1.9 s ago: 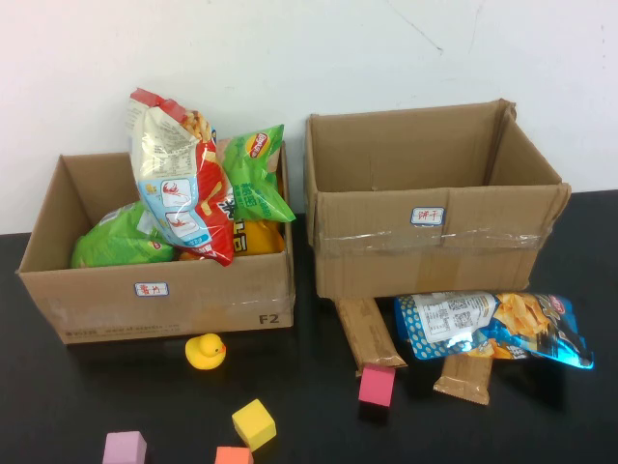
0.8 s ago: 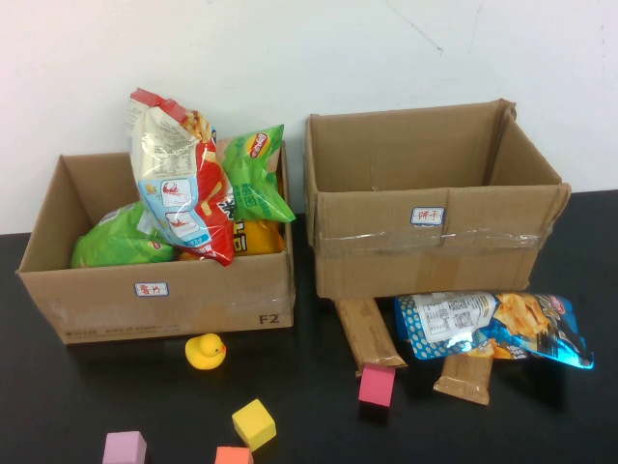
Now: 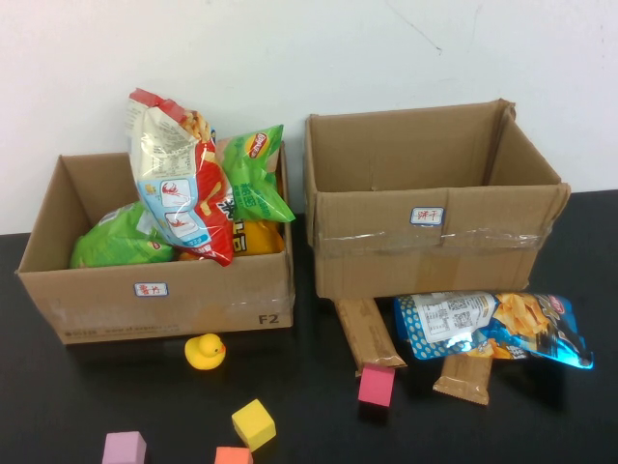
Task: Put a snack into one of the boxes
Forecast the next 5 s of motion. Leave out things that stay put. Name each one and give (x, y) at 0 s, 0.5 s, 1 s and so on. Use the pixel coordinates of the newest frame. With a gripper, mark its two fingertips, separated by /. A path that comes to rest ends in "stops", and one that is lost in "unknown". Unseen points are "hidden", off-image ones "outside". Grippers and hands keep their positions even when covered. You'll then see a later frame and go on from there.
brown wrapped snack bar: (368, 332) (368, 332) (368, 332) (368, 332) (368, 332) (368, 332) (368, 332) (369, 336) (374, 343) (378, 345) hidden
blue chip bag: (491, 327) (491, 327) (491, 327) (491, 327) (491, 327) (491, 327) (493, 326) (497, 325) (500, 324) stops
dark pink cube: (377, 386) (377, 386) (377, 386) (377, 386) (377, 386) (377, 386) (377, 386) (375, 392) (373, 402) stops
robot's left gripper: outside outside outside (153, 287)/(153, 287) (324, 282)/(324, 282) (350, 289)/(391, 307) (354, 291)/(410, 292) (364, 317)/(413, 317) (382, 319)/(421, 329) (375, 343)/(416, 372) (378, 67)/(426, 82)

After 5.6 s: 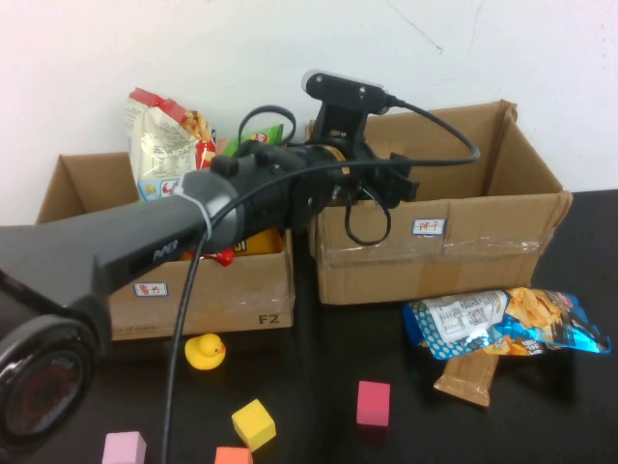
brown wrapped snack bar: (471, 362) (471, 362) (471, 362) (472, 362) (476, 362) (489, 367) (494, 367) (495, 365) (494, 365) (494, 365) (498, 383)
robot's left gripper: (366, 114)/(416, 126) (444, 259)/(460, 271) (463, 334)/(525, 374) (461, 328)/(520, 362) (466, 337)/(524, 367) (486, 364)/(495, 369) (516, 356)/(516, 356) (520, 330)/(584, 358) (492, 340)/(555, 368) (490, 340)/(554, 360) (507, 354)/(528, 361)

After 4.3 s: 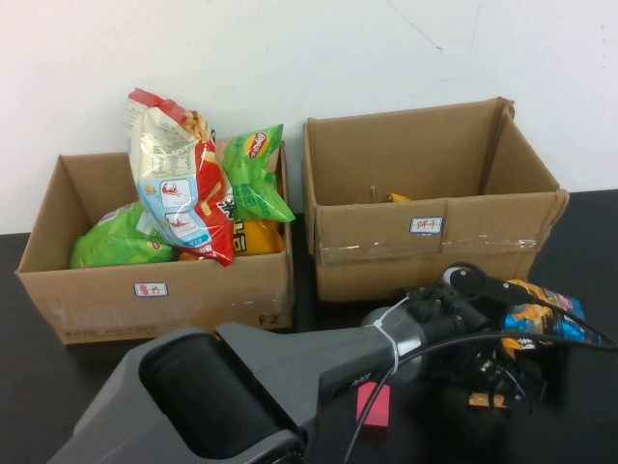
brown wrapped snack bar: (492, 365) (495, 365) (503, 410) hidden hidden hidden (496, 450) (482, 297) (428, 158) (388, 220) (388, 220)
blue chip bag: (502, 316) (505, 317) (520, 349) (526, 366) (531, 380) (529, 380) (526, 377) stops
robot's left gripper: (481, 343)/(544, 365) (503, 349)/(537, 360) (498, 392)/(512, 402) (504, 457)/(504, 458) (526, 459)/outside (506, 462)/outside outside (498, 286)/(539, 323) (409, 36)/(450, 52) (374, 88)/(412, 107) (302, 84)/(303, 84)

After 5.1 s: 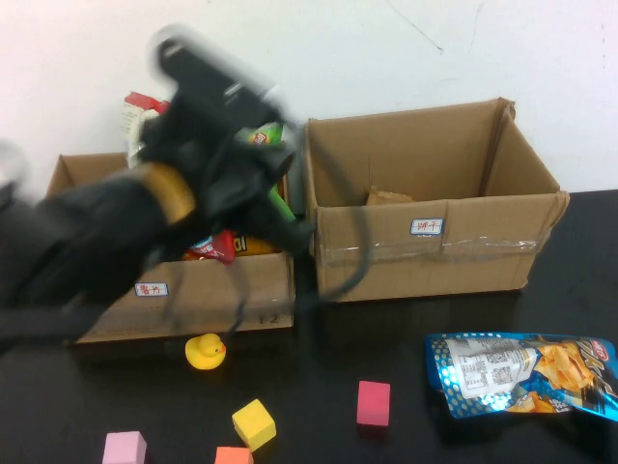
robot's left gripper: (272, 111)/(272, 111) (171, 245)/(172, 245) outside outside outside outside outside outside outside outside outside

